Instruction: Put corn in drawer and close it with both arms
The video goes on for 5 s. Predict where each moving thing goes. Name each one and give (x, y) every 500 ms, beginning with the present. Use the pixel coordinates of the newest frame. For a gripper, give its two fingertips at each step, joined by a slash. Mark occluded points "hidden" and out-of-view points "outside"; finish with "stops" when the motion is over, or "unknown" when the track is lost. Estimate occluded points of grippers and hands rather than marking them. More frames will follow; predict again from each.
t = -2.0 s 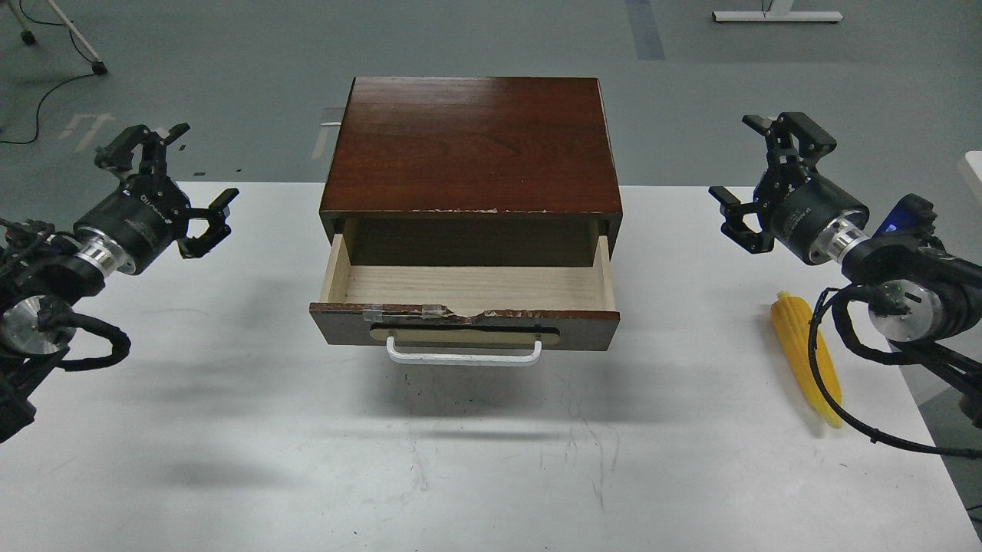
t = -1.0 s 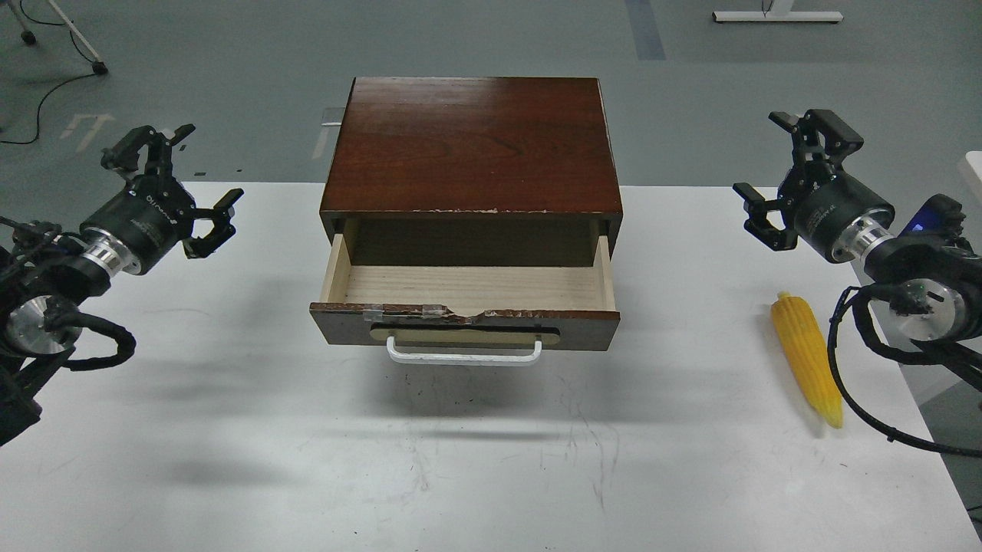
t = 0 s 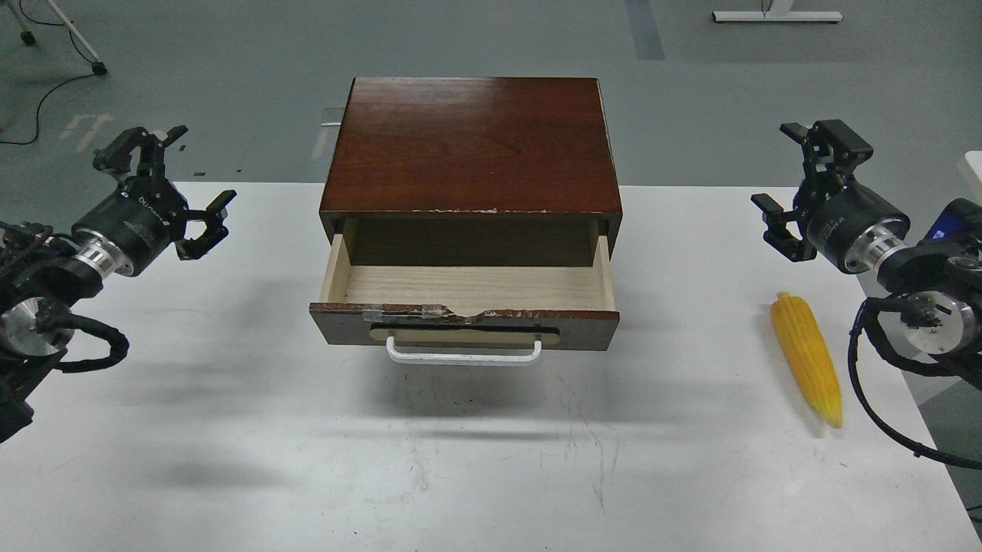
yellow corn cob: (807, 357) (807, 357) (783, 357) (784, 315) (741, 114) (483, 202) (466, 254) (469, 272) (467, 291) stops
robot's left gripper: (172, 125)/(222, 183) (175, 135)/(223, 192) (166, 149)/(214, 205) (160, 152)/(208, 208) (158, 153)/(206, 209) (149, 151)/(197, 208) (127, 149)/(176, 206) (119, 148)/(169, 205) (108, 140)/(158, 199) (105, 24)/(124, 86) (298, 116)/(298, 116)
robot's right gripper: (786, 129)/(758, 192) (808, 240)/(857, 258) (754, 341)/(797, 345) (776, 324)/(776, 324) (694, 68)/(694, 68) (460, 252)/(463, 201) (460, 271)/(466, 194) (404, 76)/(452, 19) (754, 22)/(731, 96) (804, 117)/(762, 182) (808, 160)/(771, 222)

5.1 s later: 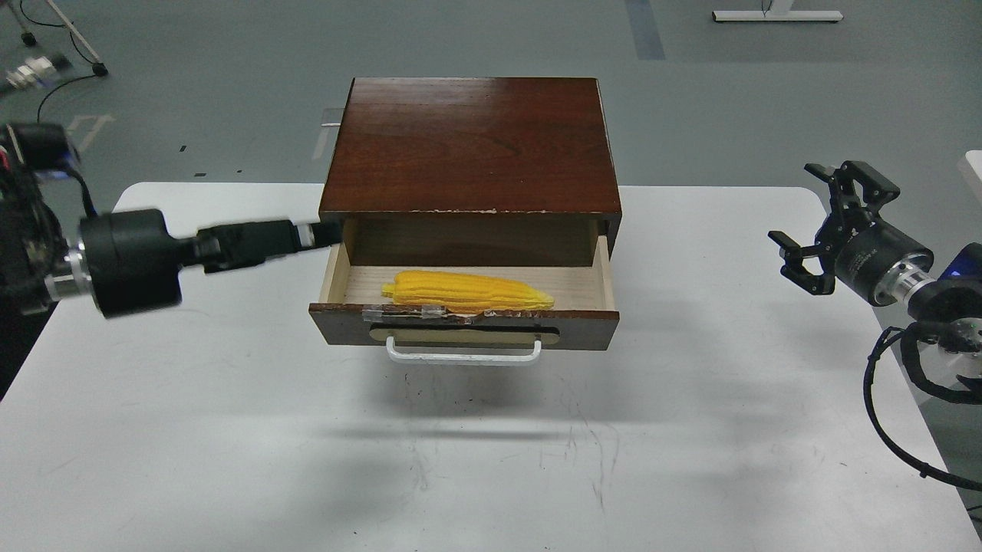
yellow corn cob: (466, 293) (466, 293) (466, 293) (466, 292) (468, 283) (469, 270) (469, 259) hidden hidden hidden hidden
wooden drawer with white handle: (465, 296) (465, 296) (465, 296) (465, 295) (466, 288) (467, 278) (468, 269) (470, 254) (471, 246) stops
robot's left gripper: (337, 230)/(337, 230) (376, 372)/(376, 372) (441, 397)/(441, 397) (460, 374)/(460, 374) (462, 357)/(462, 357) (486, 340)/(486, 340) (492, 312)/(492, 312) (501, 294)/(501, 294) (507, 280)/(507, 280) (522, 278)/(491, 289) (455, 140)/(455, 188)
robot's right gripper: (811, 169)/(775, 230) (843, 193)/(811, 252) (834, 186)/(804, 245) (841, 190)/(812, 249) (844, 195)/(815, 253) (849, 196)/(820, 254) (851, 197)/(823, 255) (853, 197)/(824, 256) (857, 198)/(828, 256) (860, 201)/(831, 259) (862, 191)/(831, 249)

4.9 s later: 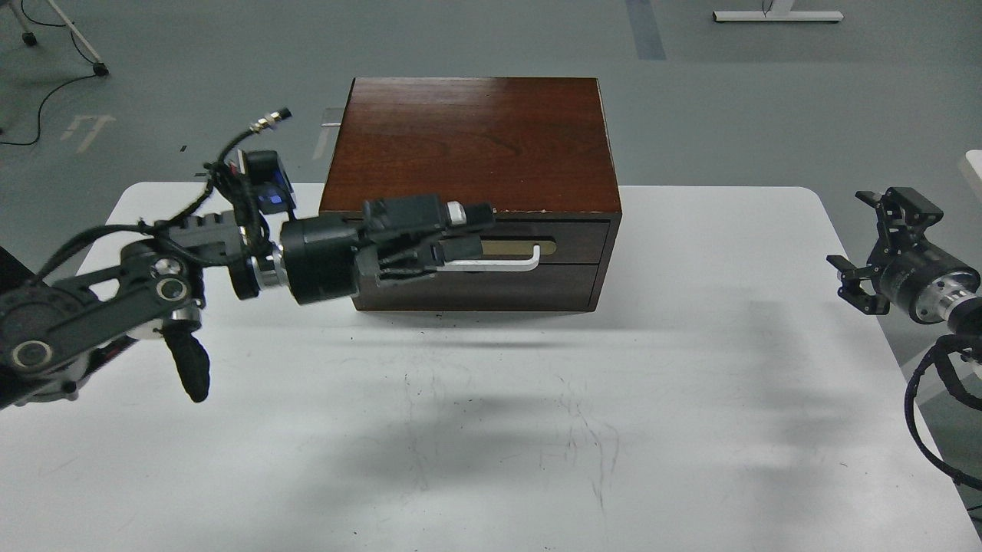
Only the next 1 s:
robot's left gripper: (477, 185)/(472, 227) (178, 80)/(208, 142) (171, 142)/(205, 201)
robot's right gripper: (862, 195)/(833, 253) (832, 85)/(783, 147) (772, 101)/(731, 161)

